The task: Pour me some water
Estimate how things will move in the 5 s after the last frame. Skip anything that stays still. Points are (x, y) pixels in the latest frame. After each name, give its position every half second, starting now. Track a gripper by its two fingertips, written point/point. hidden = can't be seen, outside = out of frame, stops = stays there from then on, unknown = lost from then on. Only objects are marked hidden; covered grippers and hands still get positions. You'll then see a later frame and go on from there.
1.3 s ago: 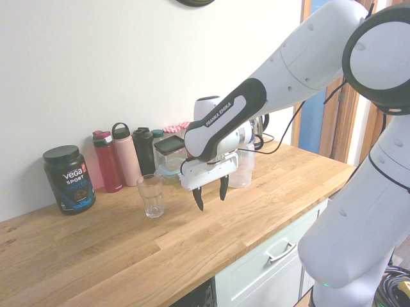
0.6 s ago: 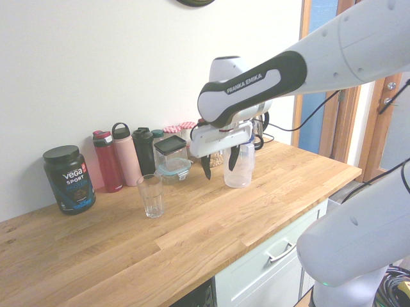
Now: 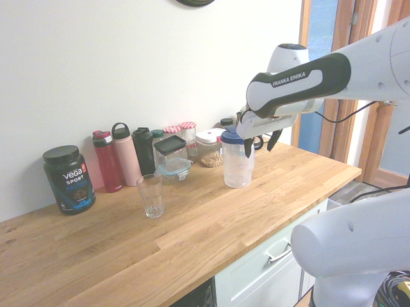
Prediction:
clear pitcher with blue lid: (238, 157) (238, 157) (238, 157) (238, 157) (237, 160) (236, 151) (205, 143) (182, 155) (187, 163) (189, 160) (183, 160)
robot gripper: (248, 157)/(269, 151) (243, 157)/(263, 151) (239, 156)/(256, 151) (243, 159)/(255, 153) (245, 159)/(253, 155) (247, 147)/(254, 144) (220, 134)/(225, 130) (195, 142)/(198, 138) (193, 148)/(196, 144) (190, 144)/(193, 141) (184, 145)/(187, 142)

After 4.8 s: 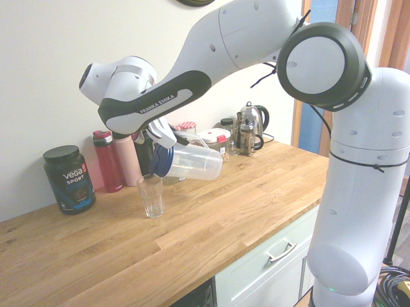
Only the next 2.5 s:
clear pitcher with blue lid: (187, 160) (183, 155) (204, 136) (227, 139) (230, 145) (231, 151)
robot gripper: (186, 145)/(189, 142) (187, 141)/(191, 137) (213, 121)/(217, 116) (237, 130)/(242, 126) (239, 141)/(245, 137) (240, 151)/(246, 147)

